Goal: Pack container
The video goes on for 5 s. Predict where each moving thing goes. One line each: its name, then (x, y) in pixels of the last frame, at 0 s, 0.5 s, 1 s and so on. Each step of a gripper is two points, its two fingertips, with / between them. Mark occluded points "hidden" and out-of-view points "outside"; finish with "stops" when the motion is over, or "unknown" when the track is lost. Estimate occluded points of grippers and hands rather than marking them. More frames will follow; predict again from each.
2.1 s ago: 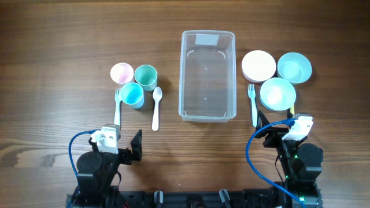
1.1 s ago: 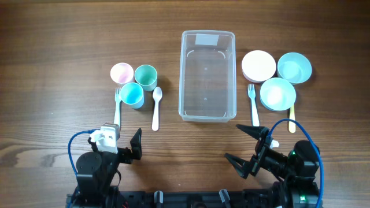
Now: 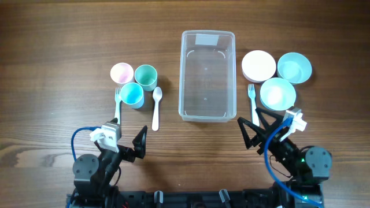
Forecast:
light blue bowl: (277, 94) (277, 94) (277, 94) (278, 94) (269, 83) (230, 56) (208, 52) (209, 57) stops
green bowl: (294, 68) (294, 68) (294, 68) (295, 68) (296, 66) hidden (297, 66) (297, 66) (297, 66) (272, 55) (235, 39)
robot's left gripper: (117, 119)/(145, 126) (102, 68)/(133, 63) (106, 75)/(133, 68) stops
robot's right gripper: (241, 118)/(258, 108) (270, 58)/(302, 62) (280, 81)/(305, 92) (289, 100)/(295, 103) (304, 90)/(305, 90) (226, 60)/(226, 60) (224, 54)/(224, 54) (242, 30)/(257, 32) (311, 66)/(325, 75) (308, 77)/(310, 78) (264, 36)/(264, 36)

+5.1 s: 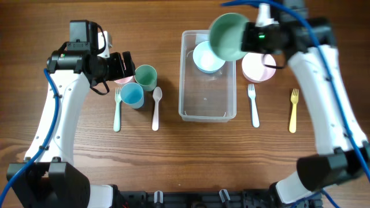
green bowl: (230, 37) (216, 47) (209, 54) (211, 55) (211, 55) (210, 55) (209, 55) (212, 56) (212, 56) (212, 56) hidden
pale pink bowl: (258, 66) (258, 66) (258, 66) (259, 66) (250, 64) (227, 56) (209, 51) (212, 55) stops
light blue fork: (253, 105) (253, 105) (253, 105) (253, 105) (253, 105) (253, 105) (253, 105) (253, 105) (253, 105) (253, 105) (233, 106)
robot's right gripper: (242, 40)/(242, 40) (227, 47)/(227, 47) (220, 42)/(238, 42) (274, 72)/(290, 78) (276, 76)/(276, 76) (224, 38)/(224, 38) (224, 52)/(224, 52) (246, 23)/(268, 25) (259, 93)/(272, 96) (253, 101)/(259, 102) (224, 68)/(227, 67)

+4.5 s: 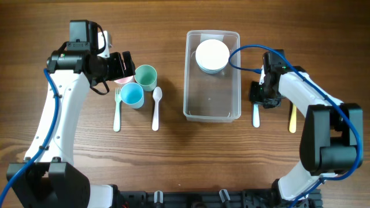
light blue fork: (253, 105) (231, 106) (210, 108) (209, 113) stops
yellow fork: (293, 110) (293, 110) (293, 110) (293, 110) (293, 110) (293, 110) (287, 88) (240, 88) (210, 104) (210, 107) (210, 107)
robot's left gripper: (106, 75)/(133, 67) (106, 75)/(133, 67) (106, 75)/(133, 67) (106, 75)/(133, 67) (106, 75)/(133, 67) (106, 75)/(133, 67) (106, 75)/(133, 67) (106, 75)/(133, 67) (106, 75)/(133, 67) (106, 75)/(133, 67) (111, 90)/(132, 81)
robot's right gripper: (254, 101)/(259, 102) (216, 74)/(218, 72) (204, 109)/(205, 107) (230, 56)/(250, 45) (294, 86)/(311, 92) (289, 106)/(302, 110) (290, 101)/(292, 101) (205, 83)/(206, 81) (206, 108)/(206, 105) (262, 47)/(298, 42) (297, 54)/(327, 68)

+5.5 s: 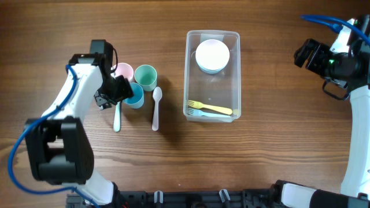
blue cup: (132, 95) (134, 96) (140, 93) (164, 83) (208, 71) (208, 73) stops
pink cup: (123, 75) (123, 75) (123, 75) (123, 75) (123, 75) (123, 75) (123, 75) (122, 75) (134, 69) (188, 59) (203, 68)
robot's left gripper: (112, 105)/(129, 98) (123, 103)/(133, 99) (129, 102)/(129, 102) (173, 69)/(173, 69) (200, 67)/(200, 67) (198, 68)/(201, 69) (127, 48)/(154, 49) (101, 78)/(117, 74) (110, 73)/(110, 73) (195, 59)/(195, 59) (198, 60)/(205, 65)

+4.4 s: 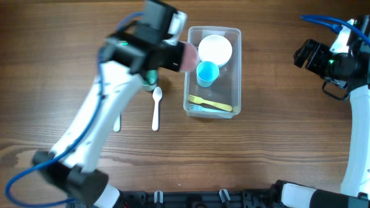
pink cup: (185, 57) (200, 67) (209, 72) stops
green cup: (146, 77) (146, 77) (145, 77) (146, 77) (160, 66) (187, 54) (202, 64) (210, 71) stops
robot's left gripper: (177, 53)/(177, 53) (201, 62)/(203, 63) (148, 48)/(173, 55) (123, 82)/(141, 78) (136, 78)/(136, 78) (202, 52)/(202, 52) (189, 63)/(206, 72) (113, 91)/(132, 89) (116, 109)/(127, 107) (124, 98)/(125, 98) (213, 103)/(213, 104)

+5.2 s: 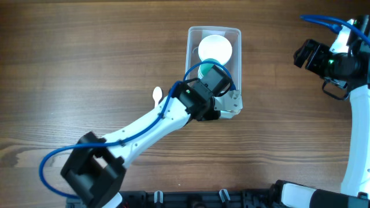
clear plastic container: (213, 72) (213, 74) (213, 76) (213, 79) (213, 79) (213, 79) (213, 81) stops
pale pink bowl: (215, 50) (215, 52) (214, 54) (214, 57) stops
blue cup: (209, 76) (209, 78) (209, 81) (210, 83) (210, 83) (210, 83) hidden (210, 86) stops
pink cup: (209, 73) (210, 75) (210, 78) (211, 80) (211, 80) (211, 80) hidden (211, 83) stops
green cup: (210, 71) (211, 73) (211, 75) (212, 77) (212, 77) (212, 77) (212, 80) stops
pale pink spoon: (156, 109) (156, 109) (156, 109) (156, 109) (157, 102) hidden hidden (210, 117) stops
robot's left gripper: (214, 102)/(214, 103) (175, 75)/(194, 102) (134, 92)/(158, 90) (152, 100)/(169, 100) (156, 107)/(157, 107) (204, 83)/(204, 83) (220, 87)/(223, 116) (67, 85)/(108, 80) (63, 86)/(103, 79) stops
robot's right gripper: (297, 54)/(326, 68) (297, 54)/(326, 68) (297, 54)/(326, 68) (297, 54)/(326, 68) (297, 54)/(326, 68) (297, 54)/(326, 68) (297, 54)/(326, 68) (297, 54)/(326, 68) (297, 54)/(327, 68) (285, 99)/(329, 89) (254, 126)/(284, 118)

